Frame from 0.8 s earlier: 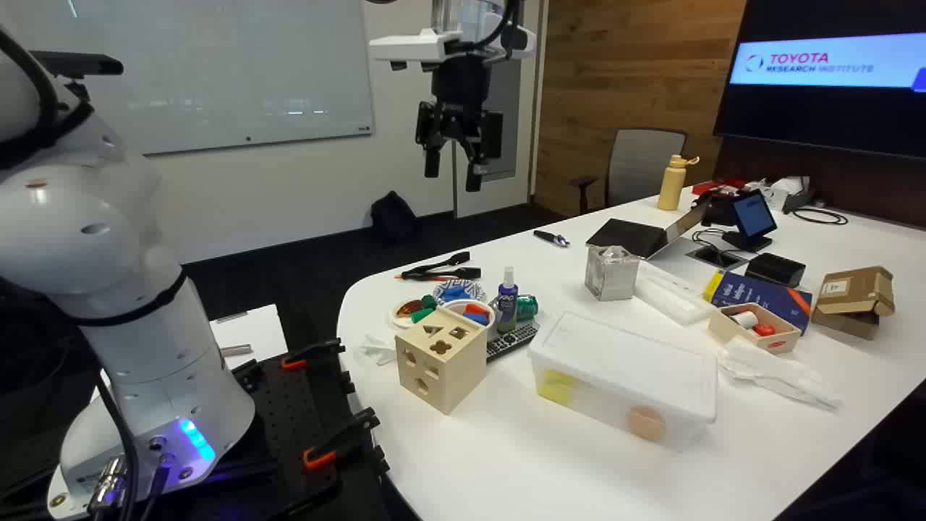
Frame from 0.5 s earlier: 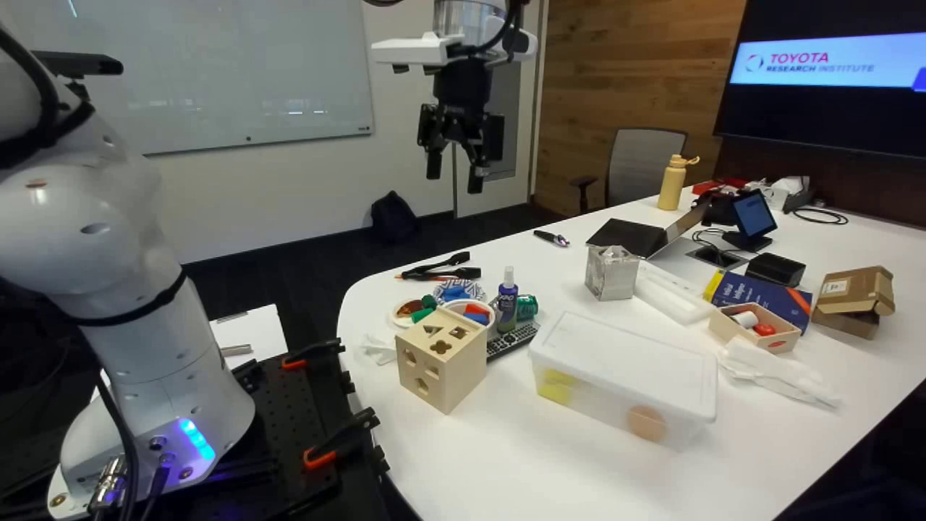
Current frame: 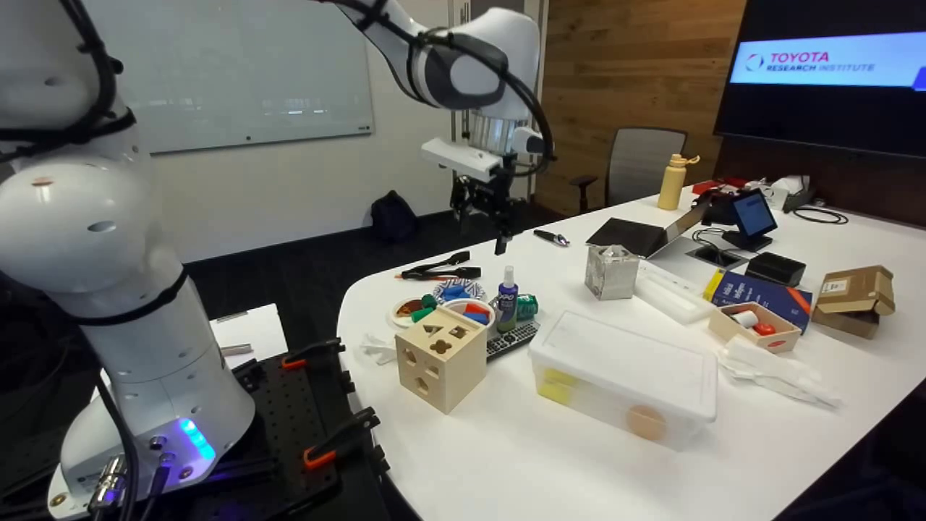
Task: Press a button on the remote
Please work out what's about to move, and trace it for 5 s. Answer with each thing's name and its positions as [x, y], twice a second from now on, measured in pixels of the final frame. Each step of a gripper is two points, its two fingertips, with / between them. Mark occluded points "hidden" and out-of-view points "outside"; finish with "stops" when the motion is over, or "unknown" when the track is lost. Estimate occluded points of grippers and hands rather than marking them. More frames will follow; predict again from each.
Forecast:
gripper: [499, 251]/[464, 234] [503, 300]/[476, 285] [513, 321]/[504, 316] [514, 329]/[513, 328] [513, 333]/[513, 333] [509, 338]/[509, 338] [508, 340]/[508, 340] [508, 340]/[508, 340] [509, 339]/[509, 339] [520, 310]/[519, 310] [533, 281]/[518, 272]

